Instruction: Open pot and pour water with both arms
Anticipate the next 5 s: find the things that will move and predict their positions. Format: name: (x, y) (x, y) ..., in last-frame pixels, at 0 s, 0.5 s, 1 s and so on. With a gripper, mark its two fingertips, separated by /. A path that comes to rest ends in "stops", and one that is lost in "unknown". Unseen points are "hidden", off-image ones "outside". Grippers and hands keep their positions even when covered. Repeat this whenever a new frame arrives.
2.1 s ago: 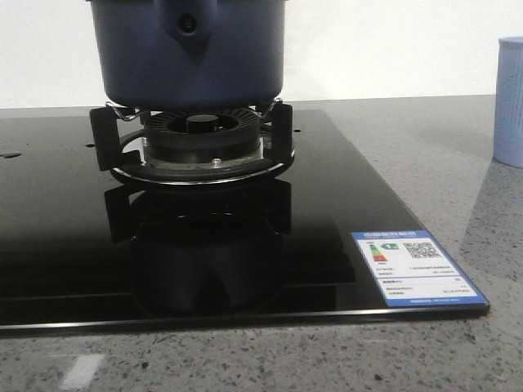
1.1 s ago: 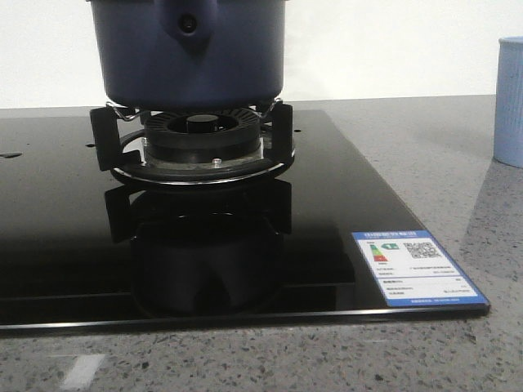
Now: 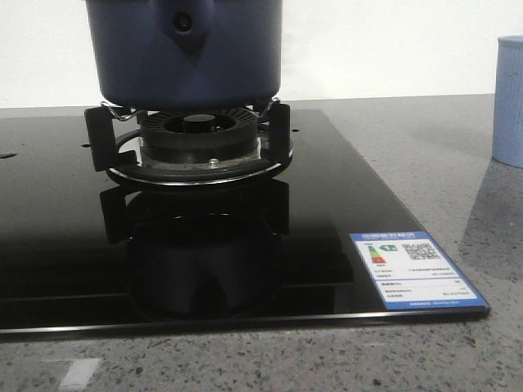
light blue ribbed cup: (511, 102) (511, 102) (511, 102) (511, 102) (511, 102) (511, 102) (511, 102) (511, 102) (510, 101) (509, 100) (500, 82)

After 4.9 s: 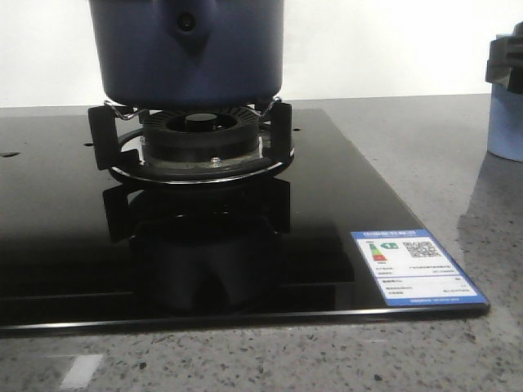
light blue ribbed cup: (508, 99) (466, 12) hidden hidden hidden hidden hidden hidden hidden (511, 103) (511, 112)
right black gripper: (489, 69)/(521, 65) outside outside outside outside outside outside outside outside (489, 80)/(521, 73) outside

